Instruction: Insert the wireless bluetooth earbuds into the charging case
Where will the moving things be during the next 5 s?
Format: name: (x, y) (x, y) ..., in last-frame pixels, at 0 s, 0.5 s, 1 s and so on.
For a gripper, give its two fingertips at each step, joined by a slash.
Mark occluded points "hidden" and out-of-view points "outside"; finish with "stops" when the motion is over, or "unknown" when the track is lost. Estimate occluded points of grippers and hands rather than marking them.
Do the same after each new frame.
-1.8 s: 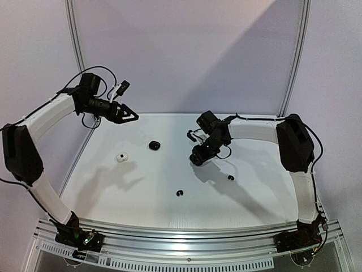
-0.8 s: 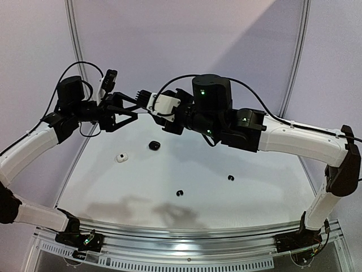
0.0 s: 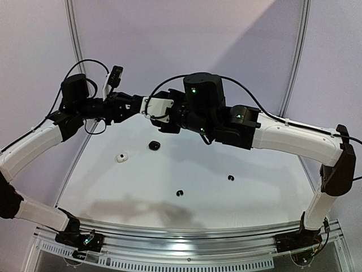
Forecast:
black oval charging case: (145, 106) (144, 108) (143, 108) (143, 110) (143, 108) (143, 107) (143, 107) (143, 107) (142, 108) (142, 111) (143, 113)
robot's left gripper: (144, 104)/(143, 107) (141, 107)/(139, 112) (140, 107)/(138, 113) (140, 108)/(137, 115) (142, 109)/(137, 119) (141, 109)/(137, 116) (140, 109)/(138, 114) (141, 108)/(137, 115) (140, 108)/(138, 114) (139, 110)/(137, 117) (140, 112)/(139, 121)
robot's right gripper: (147, 112)/(150, 99) (155, 109)/(169, 86) (146, 119)/(156, 101) (146, 118)/(149, 113) (146, 116)/(148, 111) (147, 116)/(149, 111) (147, 115)/(149, 110) (147, 115)/(149, 110) (146, 117)/(151, 106) (145, 119)/(153, 105) (143, 120)/(151, 106)

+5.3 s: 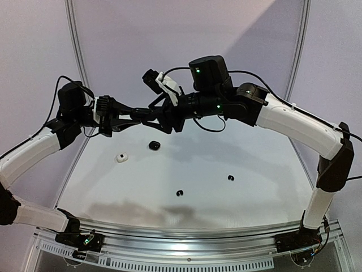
robot's right gripper: (144, 120)/(151, 107) (144, 117)/(152, 105) (145, 109)/(153, 99) (144, 99)/(153, 89) (179, 62)/(191, 62) (233, 140)/(245, 141) (234, 167)/(240, 167) (235, 178)/(240, 178) (234, 171)/(239, 172) (231, 171)/(236, 172) (230, 176)/(234, 176)

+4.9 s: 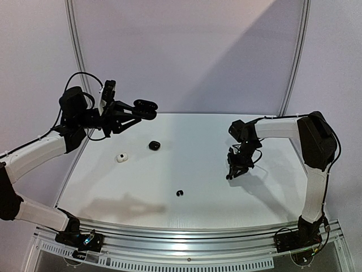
black oval charging case: (145, 110) (145, 110) (145, 110) (145, 108) (150, 113) (158, 124) (170, 126) (170, 125) stops
black earbud: (229, 177) (228, 177) (228, 178) (227, 171) (220, 150) (207, 131) (186, 124) (179, 123) (175, 121) (175, 122) hidden
robot's left gripper: (141, 113)/(140, 118) (141, 113)/(140, 118) (141, 113)/(140, 118) (141, 111)/(140, 116) (141, 109)/(141, 113) (157, 133)/(159, 137) (166, 129)/(169, 134) (166, 128)/(169, 133) stops
robot's right gripper: (230, 176)/(234, 176) (229, 177)/(233, 177) (229, 177)/(231, 177) (231, 171)/(231, 171) (228, 156)/(228, 156) (210, 126)/(210, 126) (186, 122)/(186, 122) (180, 116)/(180, 116) (178, 113)/(178, 113) (177, 116)/(177, 116) (176, 117)/(176, 117)

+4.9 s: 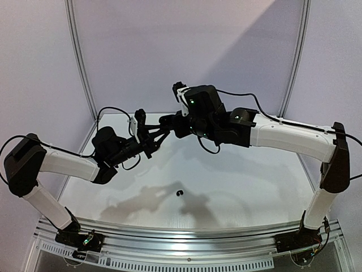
black oval charging case: (169, 123) (168, 123) (168, 123) (168, 122) (168, 121) (169, 122) (170, 123) (171, 125) (173, 129) (175, 133) (174, 132)
black earbud: hidden hidden hidden hidden hidden hidden hidden (176, 125) (178, 129) (179, 134) (179, 133)
robot's left gripper: (165, 126)/(168, 130) (165, 126)/(168, 130) (164, 126)/(168, 130) (164, 126)/(167, 130) (164, 125)/(167, 129) (164, 124)/(167, 128) (164, 124)/(167, 128) (169, 128)/(170, 134) (171, 134)/(171, 140) stops
robot's right gripper: (176, 117)/(176, 117) (176, 119)/(176, 119) (175, 119)/(175, 119) (174, 120)/(176, 119) (174, 119)/(178, 117) (176, 119)/(180, 117) (179, 119)/(186, 115) (183, 113)/(189, 107) (181, 132)/(184, 128) stops

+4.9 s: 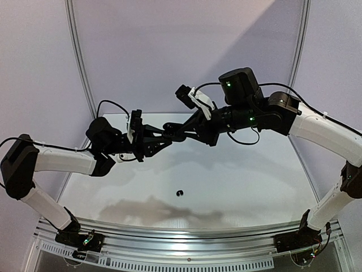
robot's right gripper: (180, 132)/(183, 128) (181, 131)/(182, 129) (181, 133)/(181, 132) (181, 133)/(181, 133) (179, 132)/(179, 132) (178, 135)/(178, 131) (178, 132)/(178, 132) (178, 133)/(178, 130) (177, 133)/(179, 126) (176, 133)/(176, 131) (176, 133)/(176, 133)

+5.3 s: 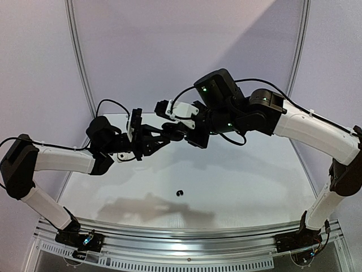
robot's left gripper: (169, 134)/(169, 140) (168, 132)/(168, 138) (169, 132)/(168, 138) (169, 132)/(168, 138) (169, 132)/(168, 138) (169, 132)/(168, 138) (168, 132)/(168, 138) (168, 131)/(168, 136) (168, 130)/(168, 136) (167, 128)/(167, 134) (165, 127)/(165, 132)
robot's right gripper: (175, 132)/(175, 130) (177, 126)/(179, 122) (178, 129)/(180, 123) (177, 133)/(179, 128) (177, 130)/(178, 129) (178, 130)/(178, 129) (177, 131)/(177, 129) (176, 128)/(177, 122) (181, 111)/(183, 104) (194, 101)/(198, 95) (195, 111)/(202, 105)

